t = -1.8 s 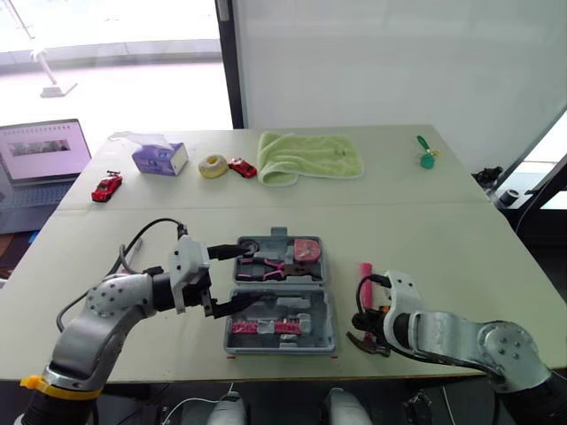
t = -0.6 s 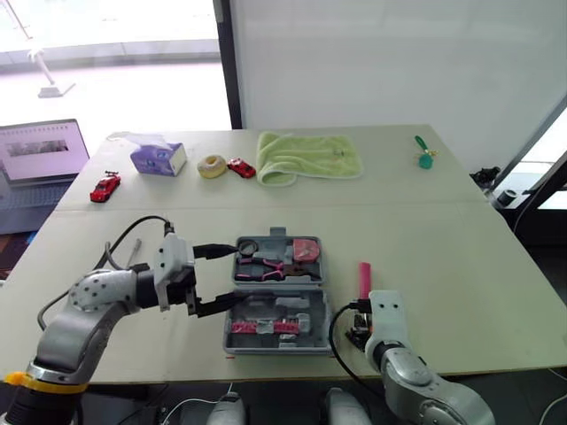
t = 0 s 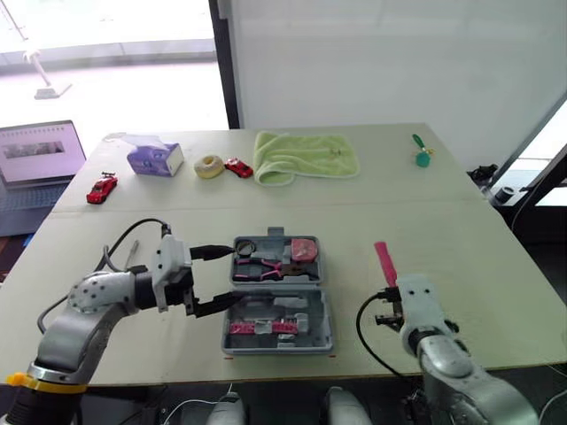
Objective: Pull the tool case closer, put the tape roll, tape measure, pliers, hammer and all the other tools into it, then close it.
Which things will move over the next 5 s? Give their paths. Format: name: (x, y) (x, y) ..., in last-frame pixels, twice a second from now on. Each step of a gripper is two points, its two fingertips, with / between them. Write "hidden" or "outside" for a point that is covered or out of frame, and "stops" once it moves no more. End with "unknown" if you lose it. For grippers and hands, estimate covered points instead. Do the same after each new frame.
pink-handled hammer: (392, 286) (339, 296) (286, 305) (268, 310) (269, 311) (267, 312) (267, 314) (268, 314) (269, 316) (272, 317) (276, 316)
pink-handled screwdriver: (123, 274) (120, 275) (117, 276) (116, 276) (114, 277) (112, 279) (112, 279) (112, 279) (114, 281) (118, 282) (122, 281)
left gripper: (237, 250)/(248, 294) (213, 261)/(220, 308) (189, 273)/(191, 322) (182, 277)/(182, 328) (186, 277)/(187, 328) (190, 276)/(192, 327) (194, 275)/(196, 325) (198, 273)/(200, 324) (200, 272)/(202, 323) (186, 272)/(192, 319) (149, 273)/(165, 311)
right gripper: (391, 302)/(402, 300) (347, 307)/(354, 302) (304, 313)/(306, 303) (288, 316)/(288, 305) (288, 318)/(288, 306) (285, 319)/(285, 307) (279, 320)/(279, 306) (270, 317)/(270, 308) (270, 317)/(270, 310) (299, 315)/(302, 306) (365, 306)/(377, 293)

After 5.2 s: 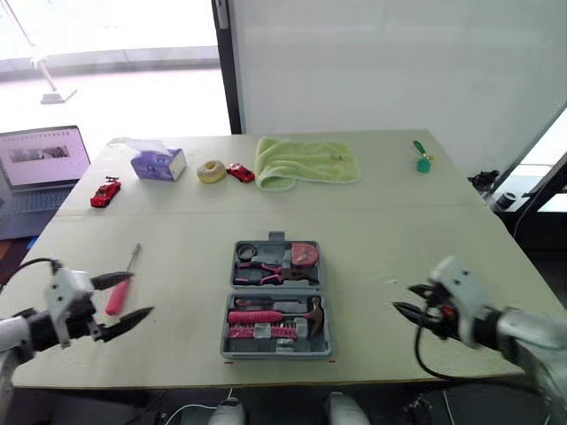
pink-handled screwdriver: (123, 281) (123, 281) (123, 281) (123, 281) (122, 281) (123, 277) (131, 269) (138, 261) (170, 296) (209, 329) (245, 338)
left gripper: (135, 274)/(154, 307) (55, 290)/(95, 302) (67, 271)/(107, 279) (64, 267)/(103, 268) (78, 271)/(114, 269) (102, 269)/(132, 271) (121, 260)/(141, 264) (141, 251)/(151, 257) (175, 286)/(182, 298) (213, 320)/(216, 337) (246, 331)/(248, 346)
right gripper: (392, 303)/(407, 288) (449, 296)/(486, 281) (446, 284)/(483, 271) (376, 287)/(402, 262) (302, 289)/(312, 247) (285, 288)/(293, 246) (284, 285)/(293, 244) (284, 281)/(293, 242) (291, 299)/(297, 254) (313, 321)/(313, 271) (338, 334)/(336, 284)

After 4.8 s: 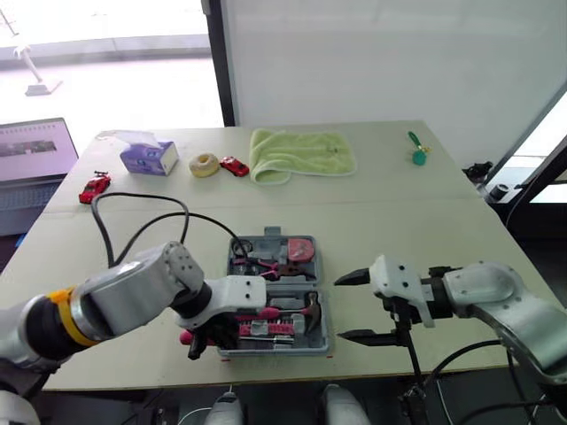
pink-handled screwdriver: (234, 338) (261, 337) (266, 340) (271, 343) (274, 344) (273, 344) (273, 341) (275, 341) stops
left gripper: (235, 331)/(237, 346) (262, 331)/(265, 345) (268, 334)/(270, 348) (273, 336)/(275, 350) (277, 337)/(279, 351) (275, 336)/(276, 351) (276, 334)/(277, 349) (274, 331)/(276, 349) (279, 325)/(280, 330) (276, 329)/(277, 334) (274, 330)/(275, 335)
right gripper: (337, 335)/(333, 283) (341, 334)/(339, 284) (341, 333)/(340, 283) (340, 332)/(341, 283) (340, 331)/(341, 283) (340, 331)/(341, 283) (340, 335)/(341, 286) (339, 337)/(341, 288) (338, 336)/(340, 288) (340, 334)/(343, 286) (343, 332)/(346, 285)

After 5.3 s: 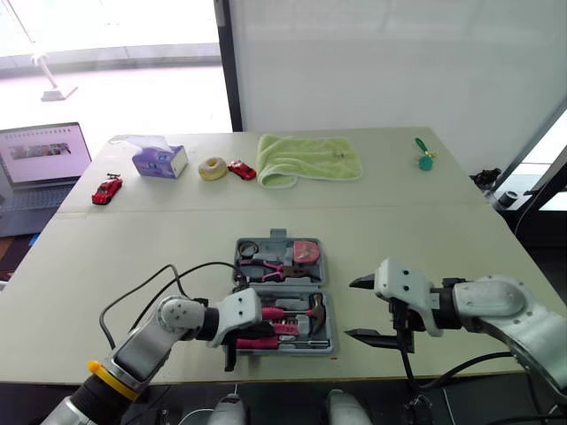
pink-handled hammer: (280, 313) (280, 313) (280, 313) (279, 317) (276, 331) (275, 335) stops
pink-handled screwdriver: (277, 343) (277, 343) (277, 343) (277, 348) (273, 365) (272, 369) stops
grey tool case: (280, 295) (280, 295) (281, 297) (278, 300) (275, 314) (275, 317) stops
left gripper: (274, 329)/(275, 334) (211, 267)/(213, 270) (233, 280)/(234, 283) (234, 288)/(235, 291) (231, 301)/(232, 304) (230, 305)/(231, 308) (232, 305)/(233, 307) (209, 308)/(210, 311) (242, 313)/(243, 317) (260, 334)/(261, 338) (253, 346)/(254, 351)
right gripper: (345, 331)/(348, 285) (342, 285)/(345, 281) (321, 286)/(322, 282) (315, 287)/(317, 282) (313, 299)/(315, 295) (312, 302)/(314, 297) (314, 302)/(316, 297) (335, 299)/(337, 295) (340, 294)/(342, 290) (334, 287)/(338, 283) (320, 272)/(323, 268)

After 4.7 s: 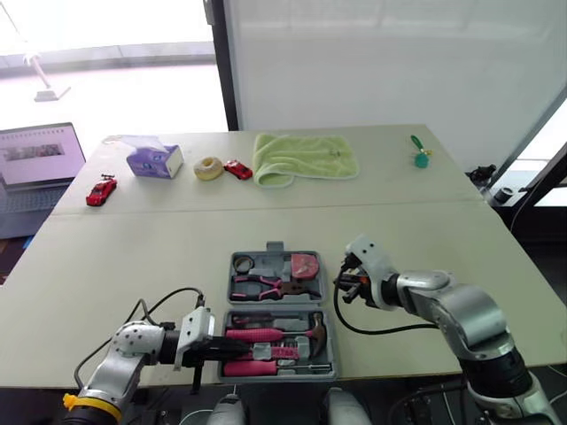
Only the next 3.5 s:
grey tool case: (275, 317) (276, 321) (276, 321) (276, 320) (275, 317) (272, 316) (270, 315) (271, 334)
left gripper: (252, 346)/(253, 351) (253, 346)/(254, 351) (252, 347)/(253, 352) (254, 346)/(254, 350) (252, 344)/(253, 348) (240, 337)/(241, 341) (227, 331)/(228, 334) (187, 322)/(188, 325)
right gripper: (333, 283)/(337, 279) (312, 265)/(315, 260) (300, 261)/(303, 257) (291, 257)/(295, 252) (294, 245)/(299, 241) (293, 245)/(299, 241) (292, 245)/(298, 241) (309, 279)/(312, 262)

